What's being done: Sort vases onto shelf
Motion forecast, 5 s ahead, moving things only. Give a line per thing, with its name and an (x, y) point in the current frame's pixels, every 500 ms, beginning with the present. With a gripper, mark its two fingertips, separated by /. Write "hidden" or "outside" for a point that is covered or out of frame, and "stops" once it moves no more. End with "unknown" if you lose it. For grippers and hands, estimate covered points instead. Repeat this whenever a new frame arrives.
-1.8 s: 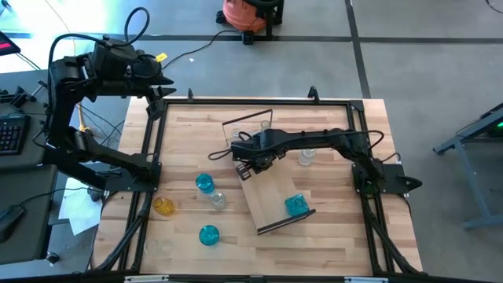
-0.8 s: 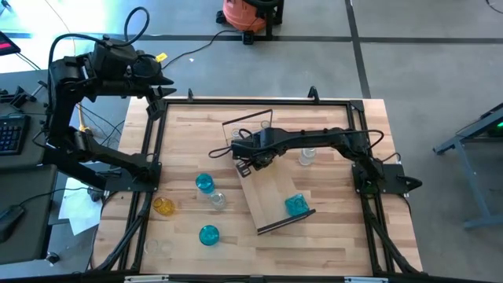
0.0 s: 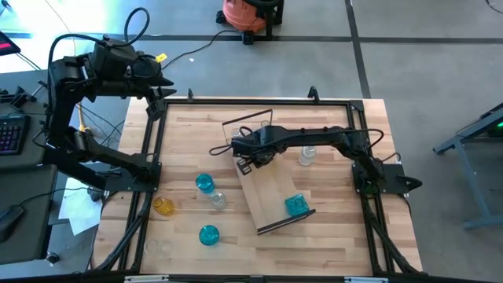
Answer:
robot's left gripper: (174, 84)/(176, 90) (173, 84)/(175, 91) (174, 87)/(176, 94) (194, 124)/(195, 130) (186, 158)/(185, 164) (188, 167)/(187, 172) (163, 190)/(163, 195) (158, 212)/(160, 217) (156, 209)/(159, 220) (157, 205)/(158, 218) (156, 202)/(158, 214)
robot's right gripper: (259, 161)/(259, 161) (259, 168)/(259, 168) (250, 150)/(250, 150) (257, 141)/(257, 141) (266, 141)/(266, 141) (266, 141)/(266, 141) (268, 142)/(268, 142) stops

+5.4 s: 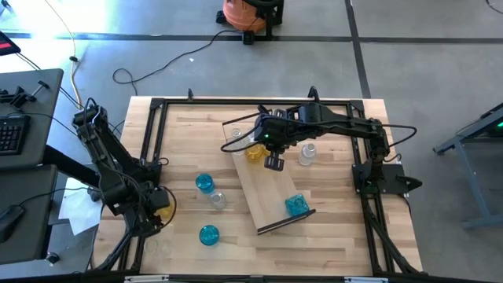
ribbed amber vase: (163, 206) (163, 206) (163, 206) (163, 204) (162, 202) (182, 188) (207, 172) (227, 163) (237, 158) (242, 154) (242, 152)
robot's left gripper: (159, 209)/(161, 221) (161, 208)/(164, 219) (162, 209)/(163, 215) (161, 212)/(161, 213) (160, 208)/(160, 209) (176, 188)/(177, 190) (203, 168)/(203, 169) (221, 164)/(221, 165) (230, 159)/(230, 160) (233, 159)/(234, 160) (236, 155)/(237, 156)
robot's right gripper: (268, 145)/(268, 145) (267, 145)/(267, 145) (267, 147)/(267, 147) (267, 147)/(267, 147) (267, 147)/(267, 147) (267, 147)/(267, 147) (269, 140)/(269, 140) (290, 99)/(290, 99) (297, 89)/(297, 89) stops

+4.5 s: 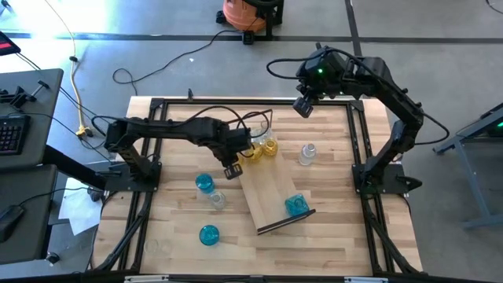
robot's left gripper: (233, 159)/(234, 160) (236, 155)/(237, 156) (237, 159)/(237, 160) (238, 162)/(239, 164) (240, 159)/(242, 162) (243, 157)/(244, 161) (242, 155)/(244, 161) (237, 153)/(240, 159) (226, 171)/(226, 171) (231, 169)/(231, 169) (233, 168)/(233, 168)

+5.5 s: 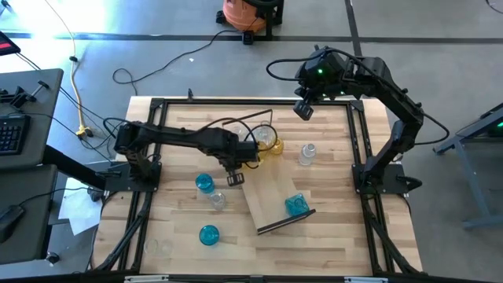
robot's left gripper: (236, 164)/(236, 164) (236, 161)/(236, 161) (235, 160)/(235, 160) (221, 162)/(221, 162) (179, 153)/(179, 153) (165, 143)/(165, 143) (158, 139)/(158, 139) (155, 145)/(155, 145) (159, 175)/(158, 177) (168, 212)/(167, 215) (164, 244)/(162, 248)
robot's right gripper: (296, 93)/(296, 93) (296, 93)/(296, 93) (296, 93)/(296, 93) (297, 94)/(297, 94) (289, 114)/(289, 114) (272, 148)/(272, 148) (222, 180)/(222, 180) (214, 175)/(214, 175) (248, 123)/(248, 123) (286, 115)/(286, 115) (292, 110)/(292, 110)

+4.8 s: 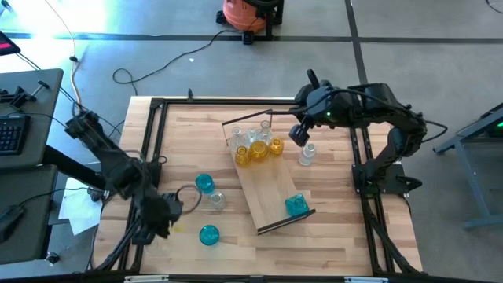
smooth clear glass vase: (159, 247) (159, 247) (159, 247) (159, 247) (159, 247) (159, 247) (159, 247) (163, 247) (179, 234) (201, 211) (223, 188)
robot's left gripper: (168, 236)/(166, 239) (144, 253)/(143, 257) (140, 256)/(139, 261) (148, 244)/(147, 254) (153, 246)/(153, 257) (158, 247)/(159, 257) (157, 249)/(157, 256) (159, 251)/(159, 251) (161, 236)/(161, 237) (170, 204)/(170, 205) (206, 179)/(206, 180)
robot's right gripper: (290, 111)/(290, 111) (292, 112)/(292, 112) (291, 112)/(291, 112) (291, 112)/(291, 112) (291, 112)/(291, 112) (291, 112)/(291, 112) (291, 112)/(291, 112) (291, 112)/(291, 112) (291, 112)/(291, 112) (292, 111)/(292, 111) (298, 100)/(298, 100)

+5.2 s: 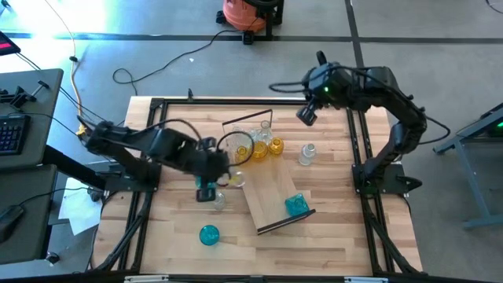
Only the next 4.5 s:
smooth clear glass vase: (232, 179) (258, 182) (255, 178) (250, 177) (252, 172) stops
robot's left gripper: (222, 174)/(222, 175) (248, 176)/(248, 176) (251, 174)/(251, 174) (241, 173)/(241, 174) (242, 176)/(242, 177) (249, 175)/(248, 176) (250, 171)/(248, 176) (254, 168)/(253, 174) (248, 161)/(248, 167) (220, 127)/(221, 134)
robot's right gripper: (303, 94)/(303, 94) (308, 84)/(308, 84) (308, 84)/(308, 84) (308, 84)/(308, 84) (308, 84)/(308, 84) (308, 84)/(308, 84) (307, 85)/(307, 85) (307, 85)/(307, 85) (307, 86)/(307, 86) (300, 107)/(300, 107)

